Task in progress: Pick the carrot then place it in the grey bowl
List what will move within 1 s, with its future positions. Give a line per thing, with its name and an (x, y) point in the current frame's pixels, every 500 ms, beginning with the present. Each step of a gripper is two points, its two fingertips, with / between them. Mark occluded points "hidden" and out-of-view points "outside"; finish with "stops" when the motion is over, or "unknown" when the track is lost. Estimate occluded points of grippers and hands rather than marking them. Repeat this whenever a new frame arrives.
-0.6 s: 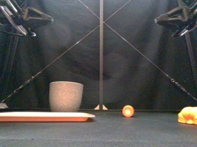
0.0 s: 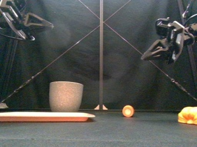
right gripper: (142, 58)/(143, 59) (127, 72)/(135, 86) (123, 94)/(134, 103)

